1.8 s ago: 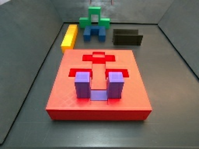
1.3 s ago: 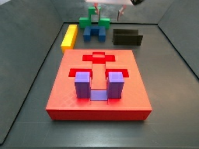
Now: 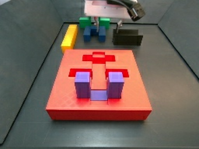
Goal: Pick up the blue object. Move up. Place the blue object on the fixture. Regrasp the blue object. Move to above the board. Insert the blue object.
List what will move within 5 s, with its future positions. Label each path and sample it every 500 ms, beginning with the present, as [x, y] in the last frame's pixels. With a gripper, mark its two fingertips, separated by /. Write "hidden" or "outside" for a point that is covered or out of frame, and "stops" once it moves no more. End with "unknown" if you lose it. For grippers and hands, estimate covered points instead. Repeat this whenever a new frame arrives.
blue U-shaped block: [95, 33] [95, 33] [95, 33] [95, 32] [95, 31] [95, 31] [94, 26] [92, 25] [97, 19] [107, 9] [116, 6]
gripper: [116, 32]/[98, 31] [113, 37]/[96, 36] [110, 38]/[93, 37] [107, 36]/[99, 36] [105, 36]/[97, 36] [105, 36]/[97, 36] [106, 27]/[98, 27] [103, 30]/[95, 30] [108, 22]/[99, 22] [122, 9]/[112, 9] [130, 4]/[120, 5]

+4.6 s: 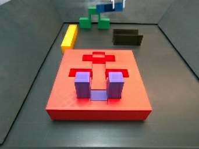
blue U-shaped block: [109, 7] [118, 6] [121, 18] [125, 26] [130, 27] [132, 28] [131, 30] [130, 31] stops
gripper: [124, 6]/[114, 7] [132, 4]/[122, 5] [136, 12]/[126, 13] [140, 27]/[130, 27] [144, 27]/[134, 27] [146, 25]/[137, 25] [145, 28]/[136, 28] [151, 28]/[131, 29] [159, 24]/[136, 24] [160, 26]/[136, 29] [166, 24]/[141, 29]

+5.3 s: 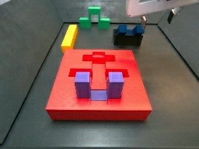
gripper: [169, 21]/[144, 27] [163, 16]/[140, 18] [155, 16]/[134, 17] [149, 23]/[130, 25] [146, 28]/[127, 30] [147, 30]/[128, 30] [142, 29]/[133, 29] [142, 28]/[134, 28] [142, 27]/[134, 27] [146, 18]/[137, 18] outside

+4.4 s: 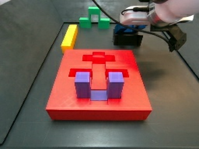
blue U-shaped block: [130, 27] hidden hidden hidden hidden [82, 0] [99, 6] [104, 23] [108, 39] [105, 40] [102, 42]
gripper: [144, 25]/[135, 25] outside outside outside outside outside outside [128, 7]/[111, 9] [127, 29]/[114, 30] [120, 22]/[106, 23] [118, 31]/[105, 32]

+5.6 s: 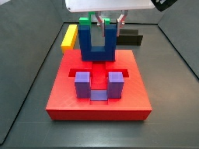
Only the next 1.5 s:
blue U-shaped block: [98, 43] [98, 47] [98, 51] [98, 55]
gripper: [117, 34]/[104, 34] [117, 34]/[104, 35] [115, 42]/[103, 43] [116, 46]/[104, 47]

